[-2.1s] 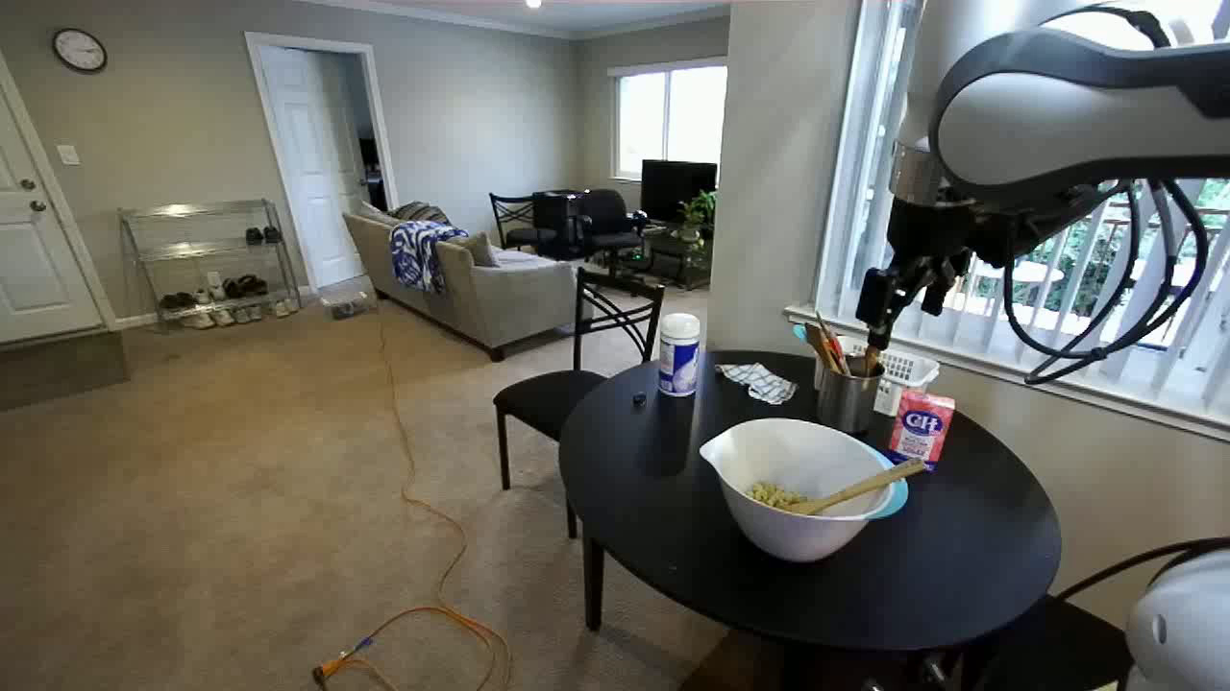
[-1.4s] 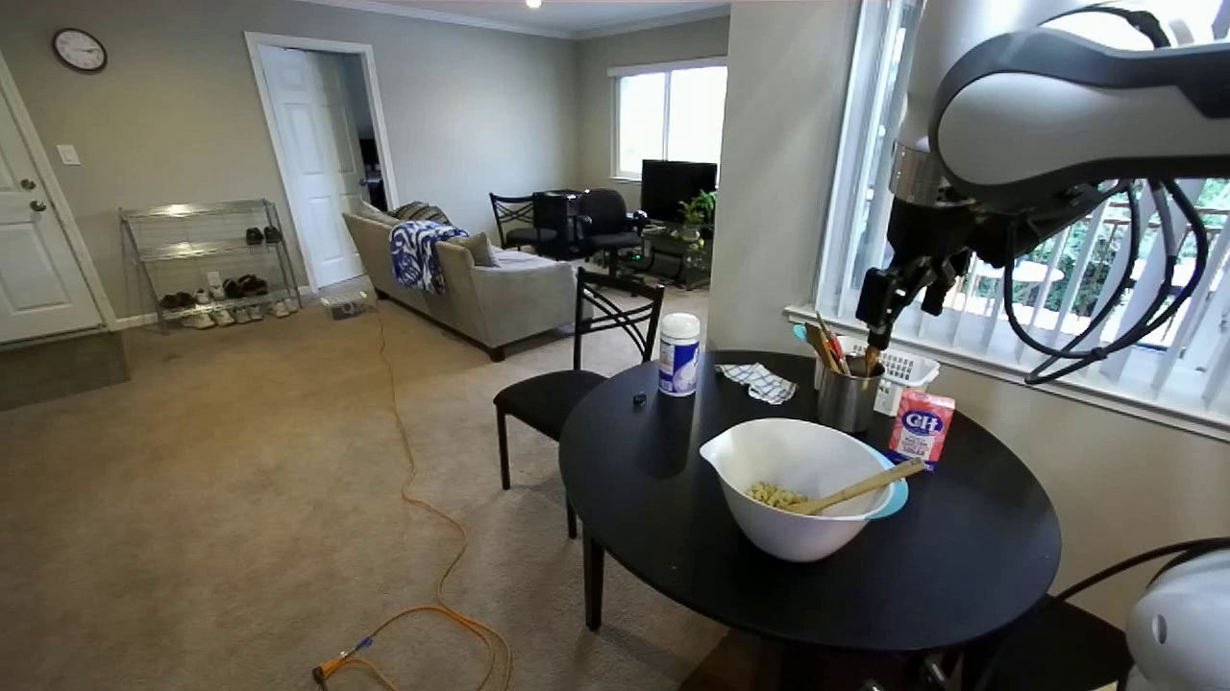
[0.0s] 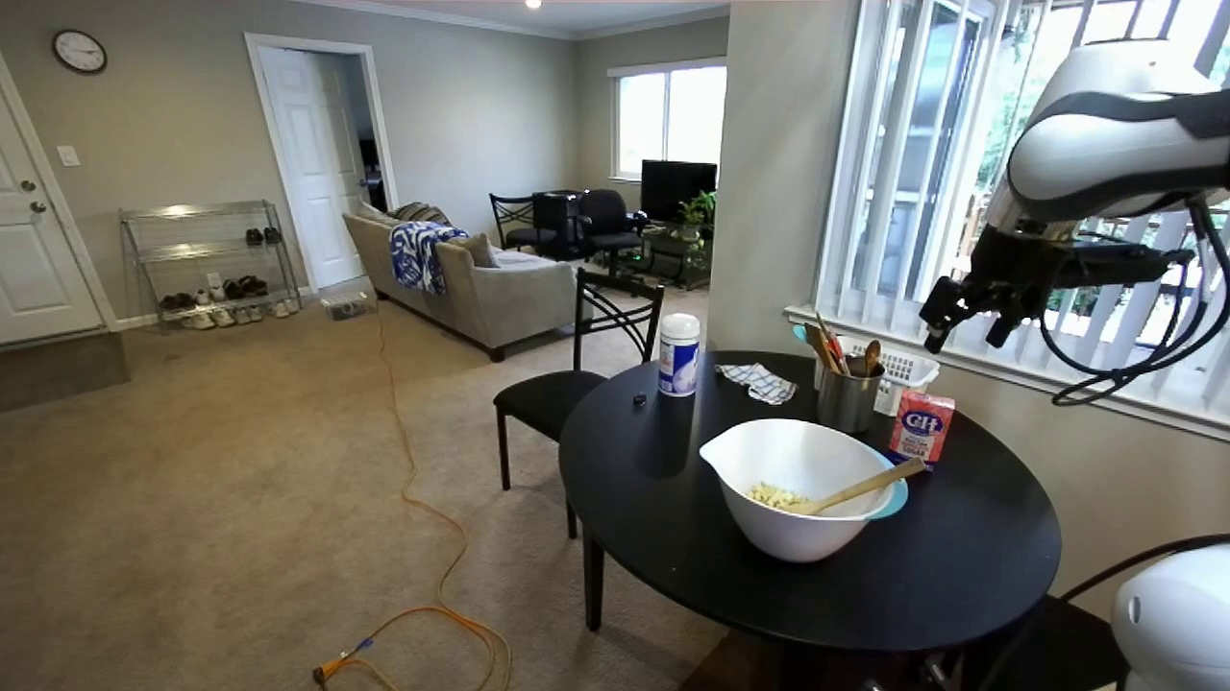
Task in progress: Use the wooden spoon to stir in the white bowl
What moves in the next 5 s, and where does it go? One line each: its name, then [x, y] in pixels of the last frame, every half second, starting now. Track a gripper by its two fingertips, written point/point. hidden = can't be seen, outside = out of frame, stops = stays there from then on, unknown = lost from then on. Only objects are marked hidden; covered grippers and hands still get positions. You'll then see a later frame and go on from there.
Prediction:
gripper: [992, 345]/[934, 350] [950, 396]/[893, 395] [947, 411]/[888, 410] [951, 413]/[891, 411] [970, 429]/[909, 417] [951, 433]/[894, 411] [950, 471]/[898, 439] stops

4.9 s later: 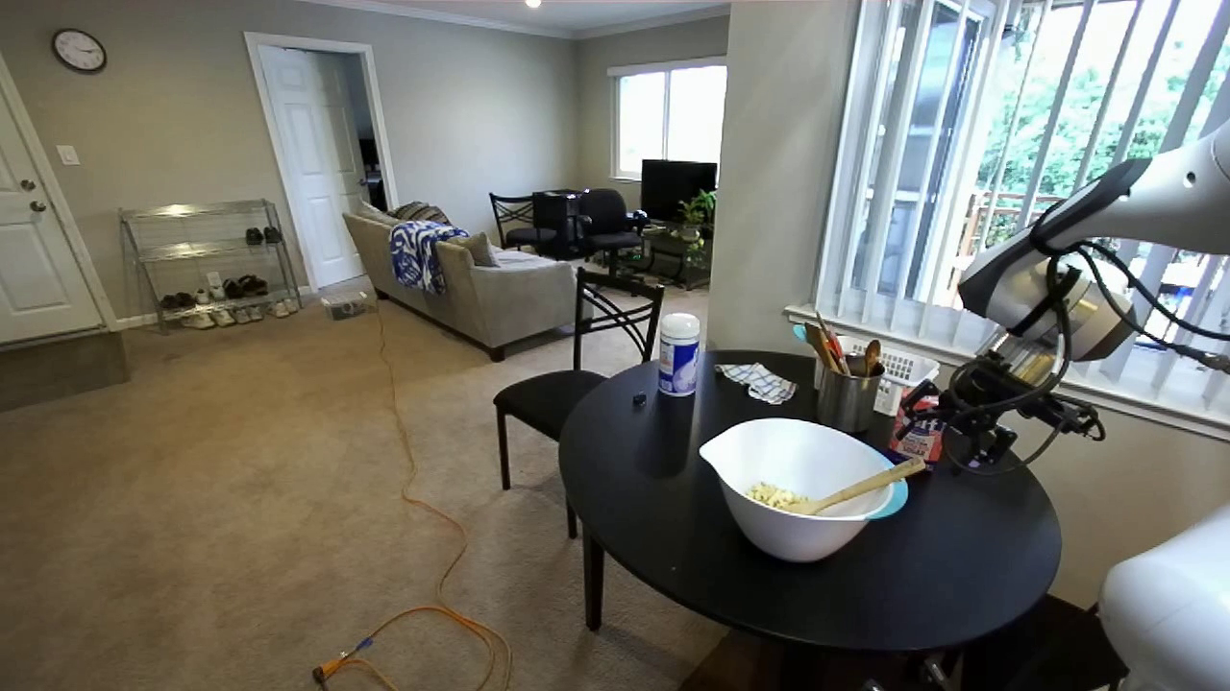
gripper: [951, 474]/[900, 442] [947, 474]/[898, 440] [937, 474]/[893, 437] [950, 487]/[907, 451] [939, 481]/[900, 444] [940, 482]/[902, 445] [934, 483]/[896, 446] [917, 485]/[883, 443] [912, 486]/[881, 443] [911, 482]/[882, 441] [907, 476]/[880, 435]

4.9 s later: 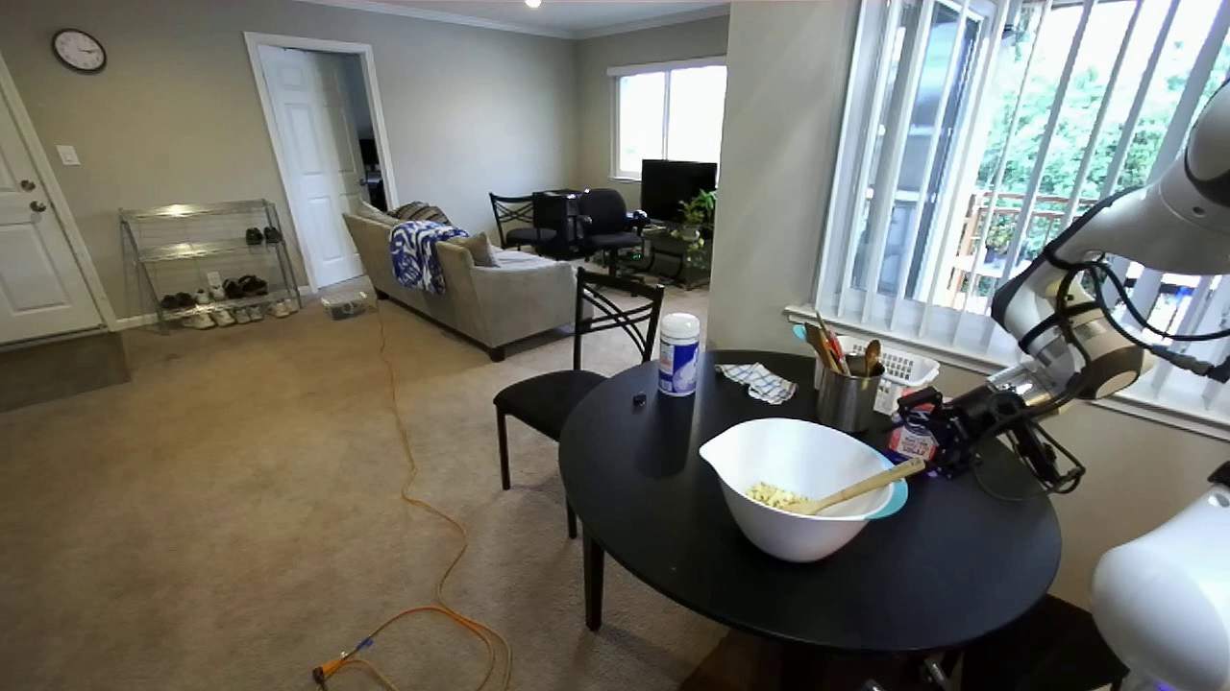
wooden spoon: [848, 493] [848, 493] [844, 489] [842, 487] [848, 491] [851, 482] [818, 455] [816, 455] [819, 459] [837, 461] [825, 463]
gripper: [907, 476]/[880, 435] [906, 475]/[881, 438] [905, 469]/[894, 451] [913, 466]/[909, 460] [914, 470]/[910, 465] [916, 460]/[912, 455] [888, 412]/[884, 408] [839, 393]/[833, 392] [849, 402]/[844, 403] [857, 397]/[852, 399] [855, 414]/[850, 416]

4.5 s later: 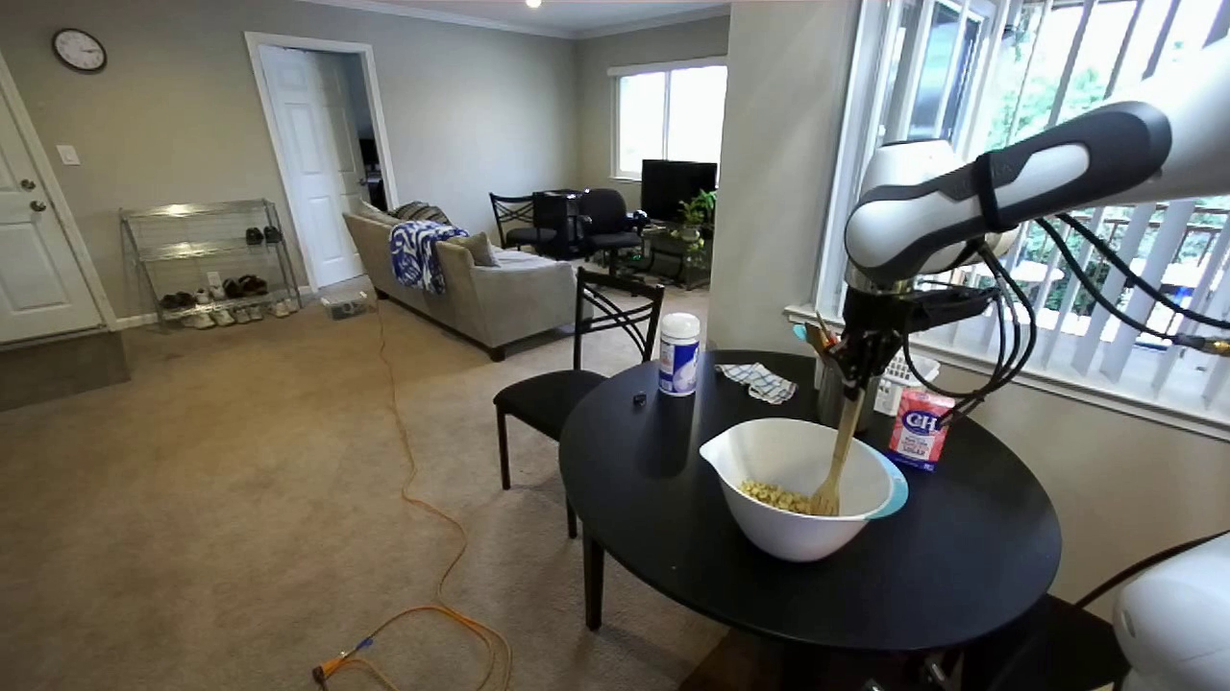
wooden spoon: [838, 461] [824, 463] [811, 465] [799, 466] [784, 460] [780, 457] [787, 457] [795, 457] [813, 459] [830, 462] [834, 468]
gripper: [857, 397]/[852, 398] [854, 415]/[849, 417] [837, 421]/[832, 422] [826, 421]/[821, 421] [806, 413]/[800, 412] [796, 402]/[791, 402] [806, 400]/[800, 400] [820, 391]/[815, 391] [848, 390]/[843, 392] [857, 410]/[851, 412] [863, 424]/[857, 425]

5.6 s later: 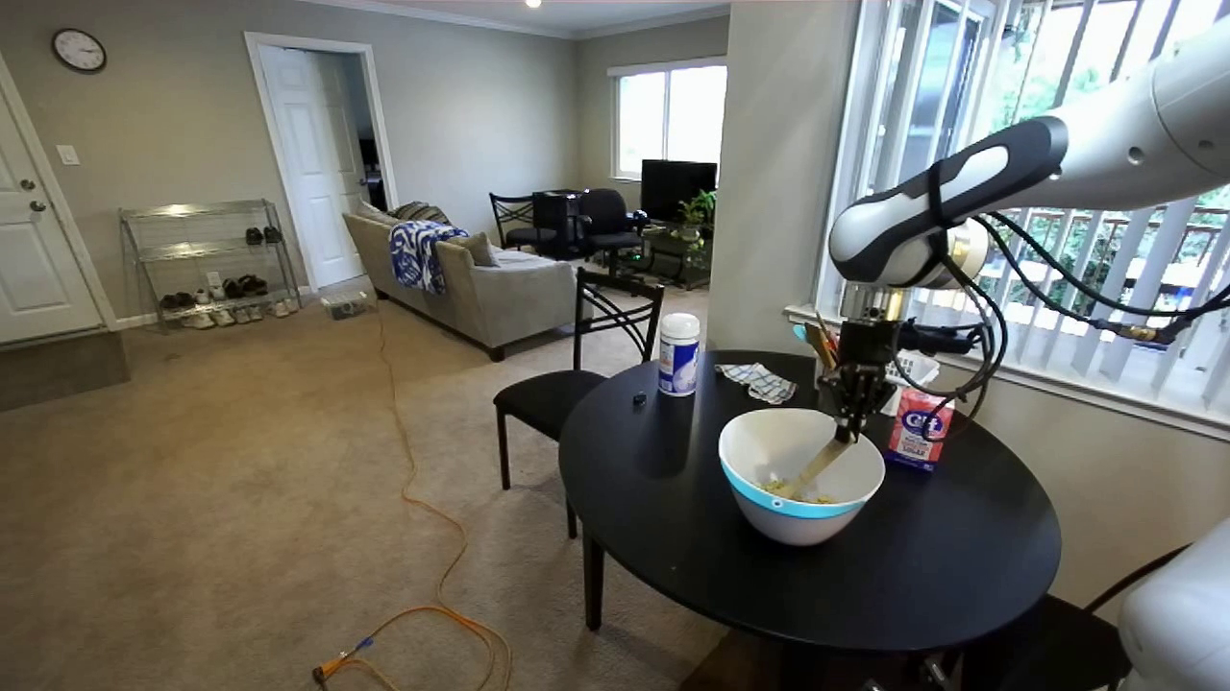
wooden spoon: [813, 470] [800, 465] [794, 458] [807, 456] [823, 456] [838, 456] [836, 469] [835, 456] [833, 433] [836, 392] [829, 396]
gripper: [849, 443]/[844, 443] [839, 436]/[833, 436] [827, 418]/[822, 418] [841, 412]/[836, 412] [853, 410]/[846, 411] [874, 425]/[867, 425] [888, 494]/[881, 494] [899, 514]/[892, 513] [895, 493]/[888, 493] [903, 415]/[896, 414] [911, 399]/[893, 397]

